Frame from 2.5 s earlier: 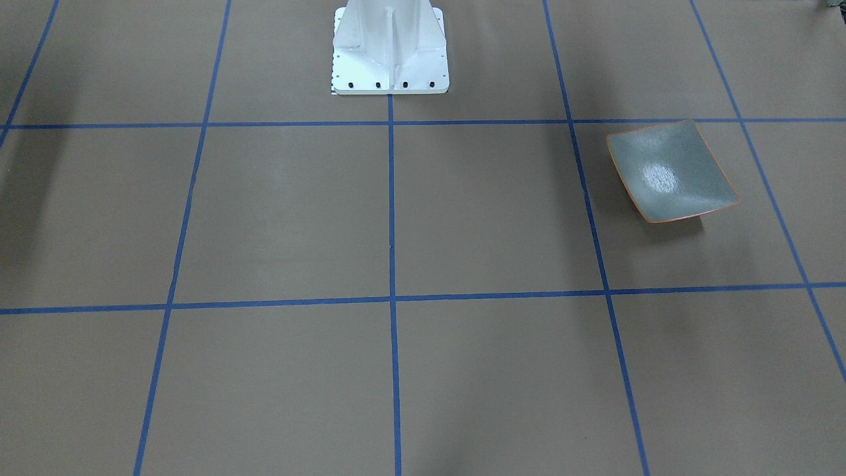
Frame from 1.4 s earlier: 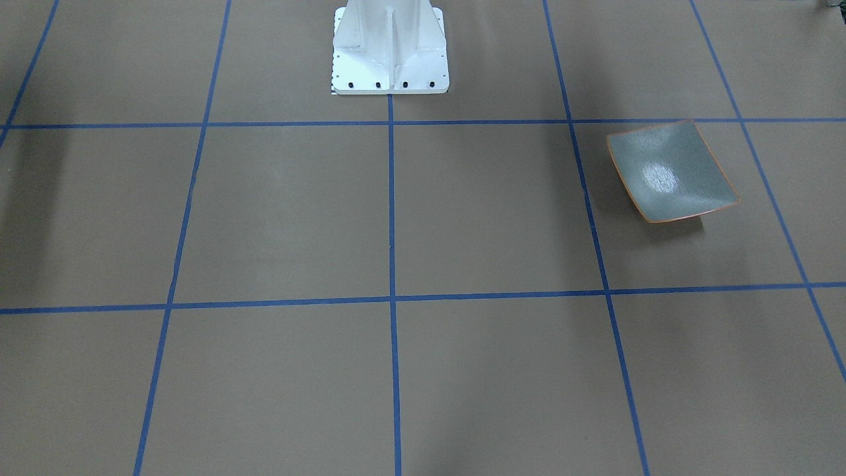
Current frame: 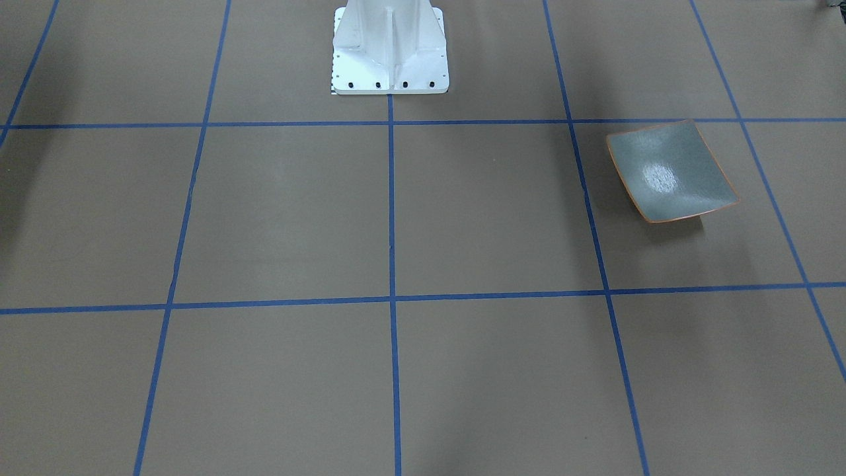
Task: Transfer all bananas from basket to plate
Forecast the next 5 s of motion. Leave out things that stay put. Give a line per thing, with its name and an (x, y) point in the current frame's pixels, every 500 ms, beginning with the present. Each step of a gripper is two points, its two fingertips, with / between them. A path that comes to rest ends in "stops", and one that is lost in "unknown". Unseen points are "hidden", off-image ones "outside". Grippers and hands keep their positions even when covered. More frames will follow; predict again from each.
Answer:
slender yellow banana: hidden hidden hidden hidden hidden hidden (94, 238) (179, 229) (292, 217) (330, 204) (367, 191)
robot's left gripper: outside outside outside outside outside outside (841, 175)/(791, 147) (696, 173)/(660, 148) (570, 176)/(537, 163) (487, 187)/(455, 188) (427, 179)/(395, 186)
robot's right gripper: outside outside outside outside outside outside (32, 213)/(2, 231) (205, 199)/(178, 214) (314, 187)/(288, 200) (364, 171)/(342, 180) (381, 158)/(359, 165)

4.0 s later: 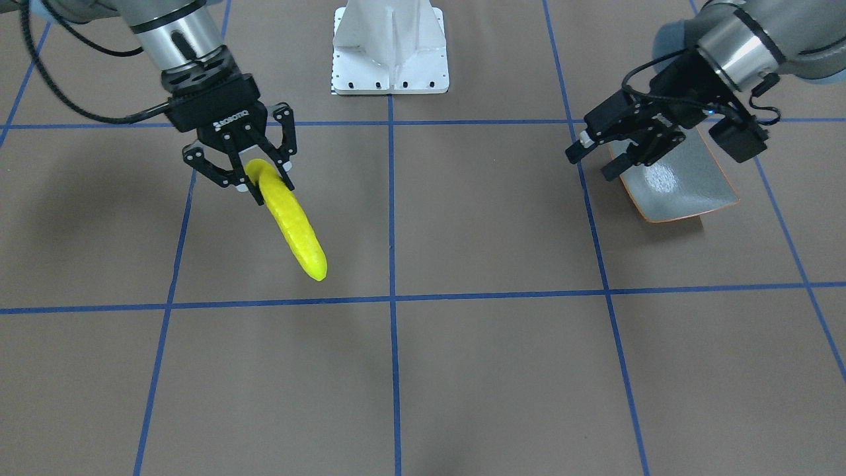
slender yellow banana: (290, 218) (327, 205) (364, 192) (387, 183) (399, 176) (417, 174) (435, 172) (516, 155) (598, 138) (661, 132) (673, 155)
robot's left gripper: (577, 175)/(545, 161) (493, 187)/(460, 187) (431, 180)/(399, 187) (409, 175)/(377, 183) (389, 179)/(374, 183) (390, 178)/(377, 180) (438, 180)/(427, 182) (537, 147)/(528, 148) (608, 133)/(597, 132) (652, 138)/(639, 136) (660, 153)/(646, 150)
robot's right gripper: (309, 188)/(283, 200) (362, 173)/(339, 182) (380, 159)/(359, 166) (391, 149)/(370, 156) (394, 145)/(374, 152) (403, 133)/(363, 149) (362, 150)/(308, 175) (270, 192)/(208, 221) (159, 232)/(89, 265) (68, 238)/outside (52, 236)/outside

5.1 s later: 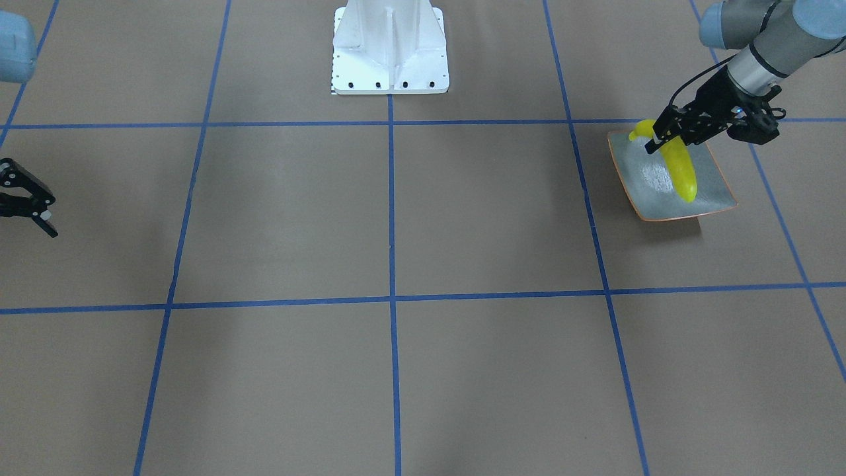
robot's left gripper: (660, 154)/(647, 151) (667, 161)/(644, 157) (681, 164)/(655, 159) (704, 160)/(673, 154) (721, 161)/(688, 151) stops
robot's right gripper: (52, 236)/outside (51, 236)/outside (51, 236)/outside (33, 235)/outside outside outside outside outside outside outside outside

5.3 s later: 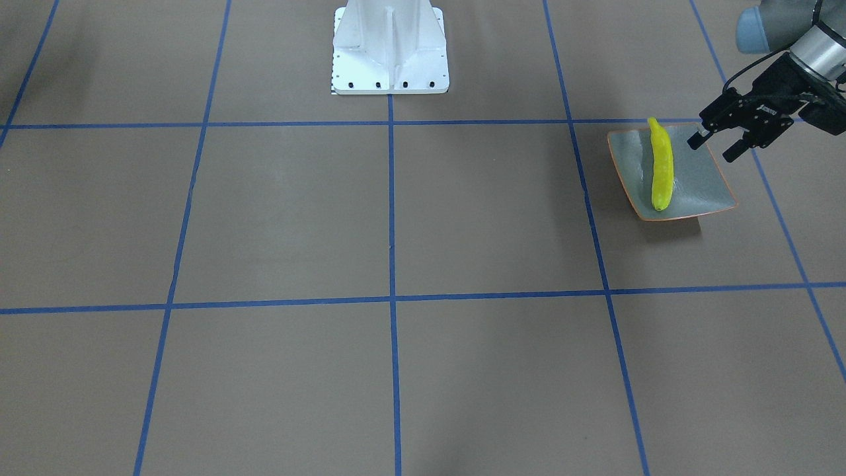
golden yellow banana: hidden hidden hidden hidden hidden hidden hidden hidden (222, 245) (306, 214) (390, 184)
robot's left gripper: (722, 160)/(689, 147) (722, 160)/(689, 148) (723, 161)/(690, 148) (722, 161)/(690, 149) (720, 161)/(687, 148) (682, 173)/(647, 150) (580, 166)/(547, 133) (508, 160)/(476, 133) (477, 151)/(448, 130) (466, 165)/(439, 151) (448, 177)/(427, 174)
robot's right gripper: outside outside outside outside outside outside outside (68, 200)/(44, 220) (259, 183)/(238, 203) (367, 160)/(348, 179) (408, 123)/(390, 142)

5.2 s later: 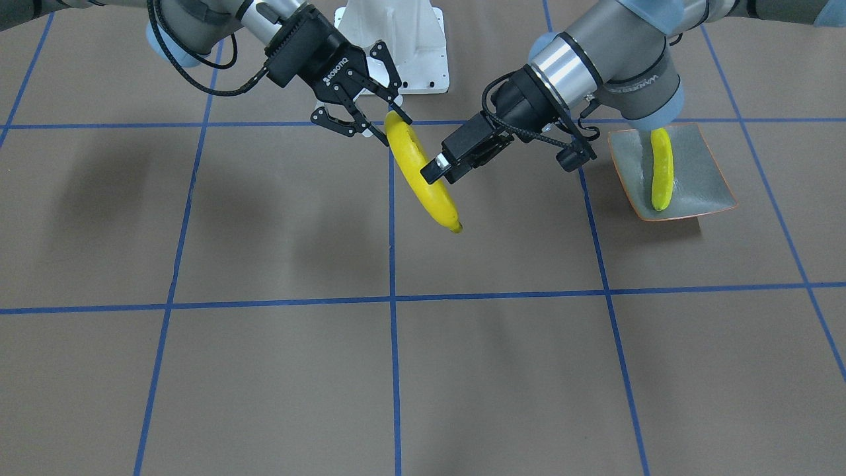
golden yellow banana: (422, 172) (428, 164) (437, 156) (476, 160) (516, 164) (606, 162) (702, 160) (695, 163) (686, 167) stops
robot's left gripper: (444, 181)/(424, 180) (438, 181)/(419, 180) (427, 182)/(418, 181) (432, 184)/(423, 183) (499, 190)/(491, 191) (622, 191)/(611, 191) (692, 177)/(677, 175) (709, 176)/(692, 174) (723, 176)/(686, 172) (716, 171)/(680, 164) (714, 174)/(678, 165)
robot's right gripper: (414, 113)/(396, 133) (419, 104)/(401, 124) (420, 101)/(397, 127) (406, 102)/(362, 147) (301, 166)/(250, 201) (166, 210)/(109, 240) (64, 215)/(4, 245) (11, 218)/outside outside outside outside

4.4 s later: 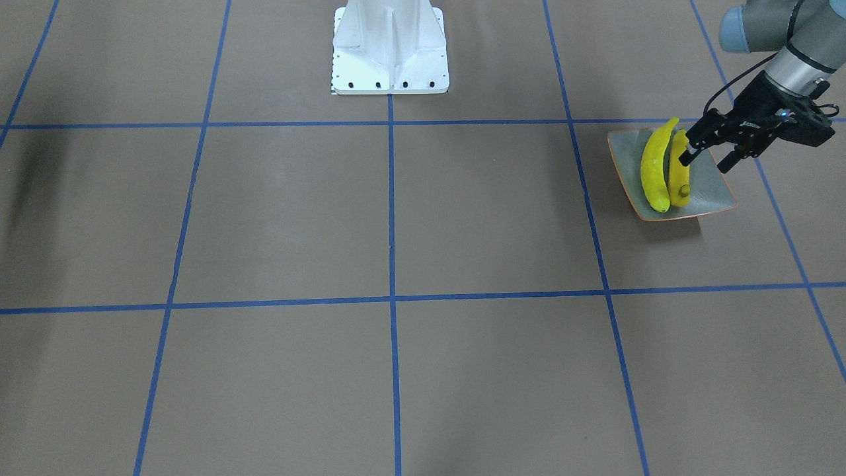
robot's left gripper: (718, 171)/(682, 164) (714, 174)/(678, 165) (715, 175)/(678, 166) (714, 177)/(678, 167) (712, 179)/(675, 169) (710, 180)/(673, 170) (711, 180)/(674, 170) (708, 181)/(671, 171) (651, 192)/(613, 172) (553, 184)/(517, 157) (485, 164)/(449, 138)
robot's right gripper: outside outside outside outside outside outside outside outside outside outside (210, 211)/(184, 231)

